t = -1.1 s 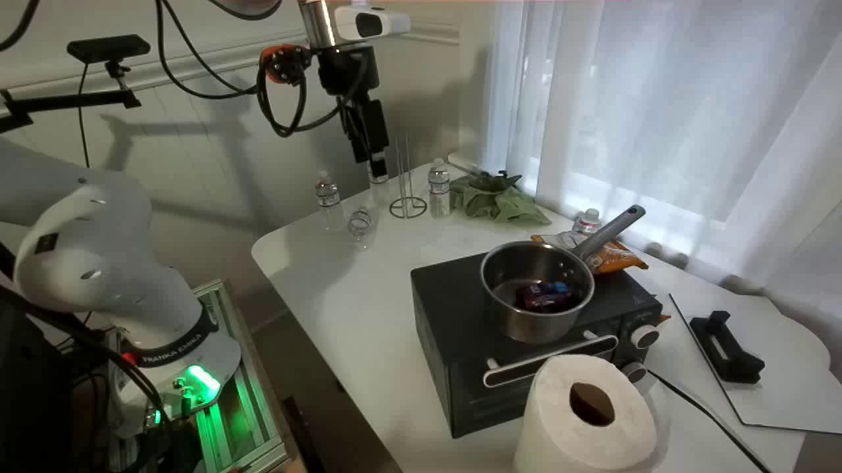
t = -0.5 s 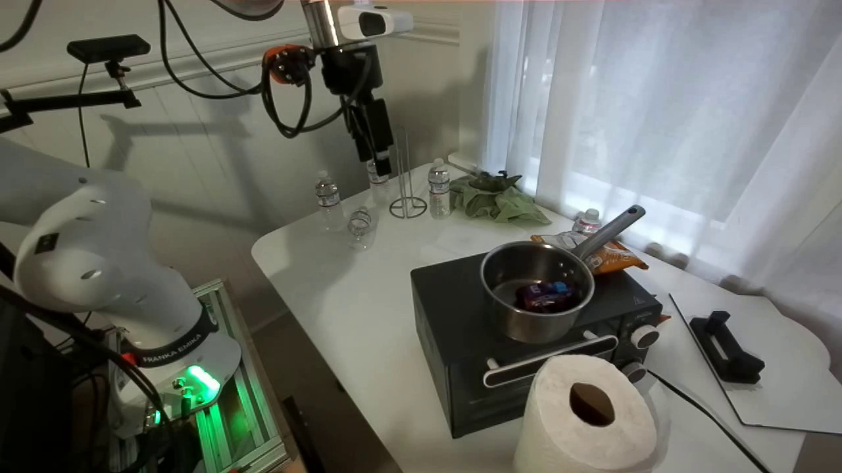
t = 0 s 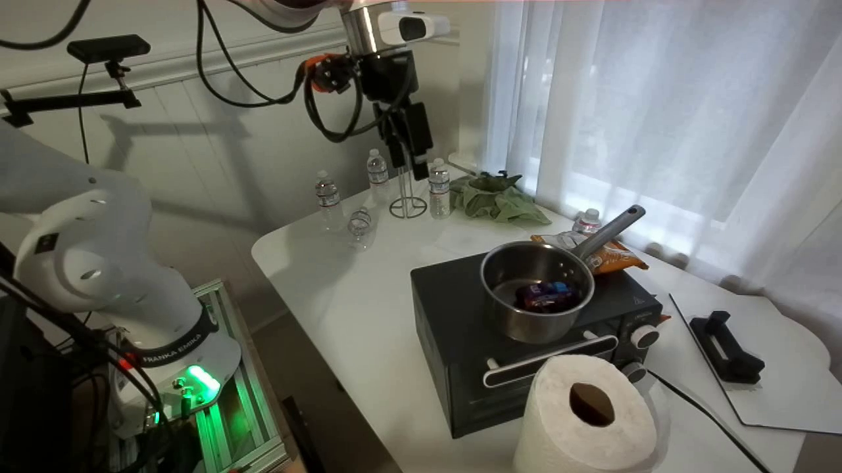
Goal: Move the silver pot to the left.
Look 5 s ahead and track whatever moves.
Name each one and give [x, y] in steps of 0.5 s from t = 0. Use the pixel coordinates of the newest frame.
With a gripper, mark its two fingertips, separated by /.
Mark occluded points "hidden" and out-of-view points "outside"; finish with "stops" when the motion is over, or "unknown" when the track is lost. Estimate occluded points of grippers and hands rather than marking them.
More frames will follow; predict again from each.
silver pot: [545, 285] [545, 285] [545, 285] [545, 285] [545, 285] [545, 285] [541, 284] [533, 280] [522, 274] [514, 269] [510, 267]
gripper: [423, 178]/[402, 168] [461, 199]/[435, 184] [481, 221]/[451, 199] [494, 242]/[462, 215] [505, 257]/[472, 230] [499, 263]/[467, 235] [495, 259]/[463, 232] [489, 253]/[457, 227] [481, 247]/[448, 221] [473, 239]/[440, 215] [483, 232]/[452, 208]

